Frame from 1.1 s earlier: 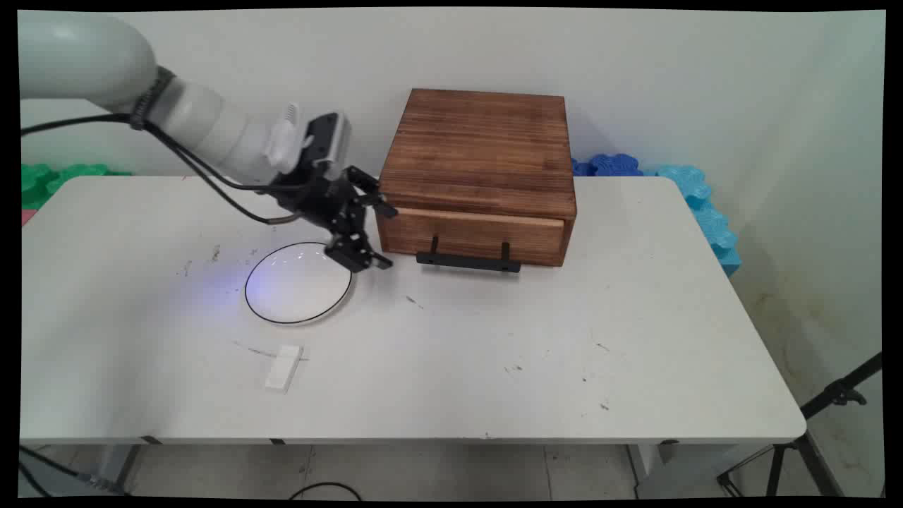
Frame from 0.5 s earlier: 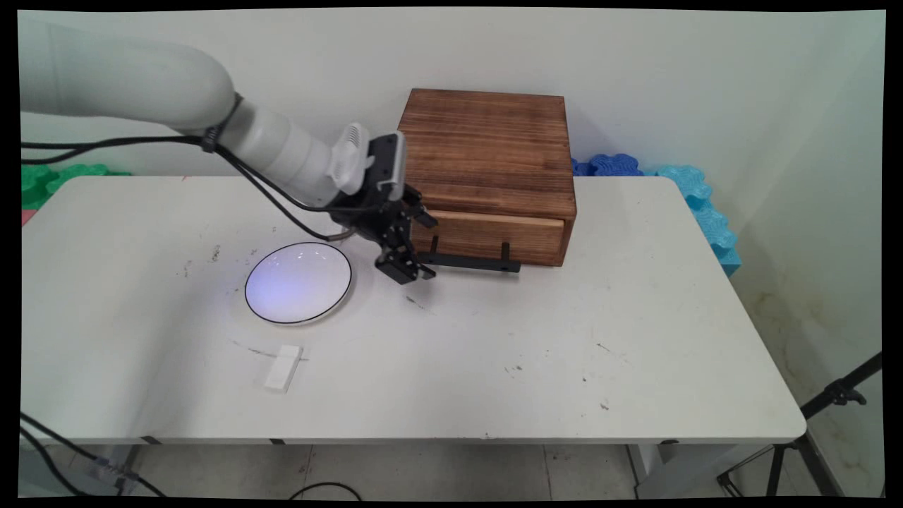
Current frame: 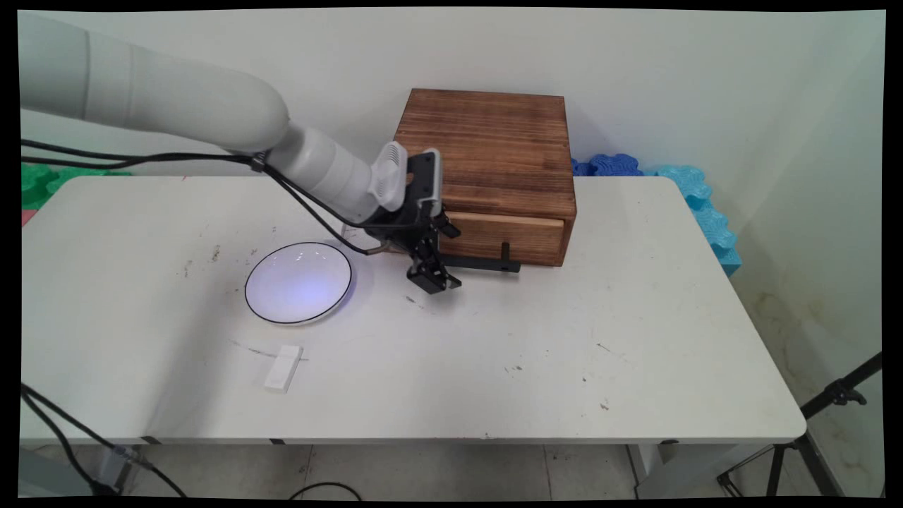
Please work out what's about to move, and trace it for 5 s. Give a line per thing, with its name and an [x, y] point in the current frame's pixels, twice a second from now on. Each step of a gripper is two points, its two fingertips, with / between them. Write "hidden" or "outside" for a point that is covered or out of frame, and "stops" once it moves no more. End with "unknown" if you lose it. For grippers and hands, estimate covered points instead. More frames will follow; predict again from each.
wooden drawer with black handle: [477, 196] [477, 196] [477, 196] [477, 198] [477, 203] [476, 210] [475, 218] [475, 227] [474, 236] [473, 246] [471, 258]
metal fork: hidden hidden hidden hidden hidden hidden [462, 231] [461, 242] [459, 253] [457, 265] [456, 278]
black robot gripper: [459, 233]/[460, 284] [465, 243]/[469, 293] [469, 253]/[475, 302] [470, 260]/[477, 310] [471, 268]/[478, 319] [470, 279]/[477, 331] [469, 290]/[476, 344] [467, 303]/[472, 358] [464, 316]/[469, 372] [460, 330]/[464, 388] [455, 345]/[457, 407]

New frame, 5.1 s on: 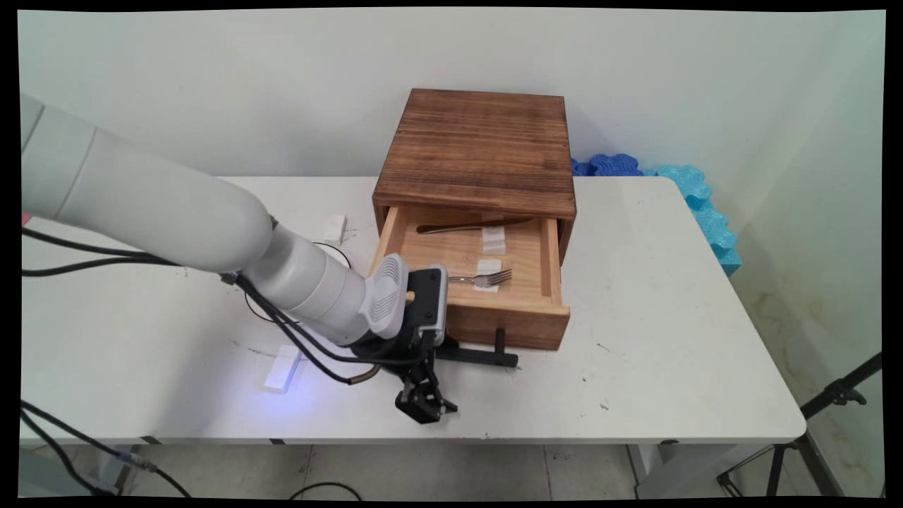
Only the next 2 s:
wooden drawer with black handle: [471, 260] [471, 269] [470, 278] [469, 288] [468, 299]
metal fork: [456, 279] [453, 290] [451, 301] [449, 311] [448, 323]
metal table knife: [474, 226] [473, 235] [473, 243] [471, 251] [470, 260]
black robot gripper: [454, 347]/[456, 409] [450, 359]/[451, 426] [447, 374]/[446, 442] [442, 388]/[439, 460] [438, 403]/[433, 478]

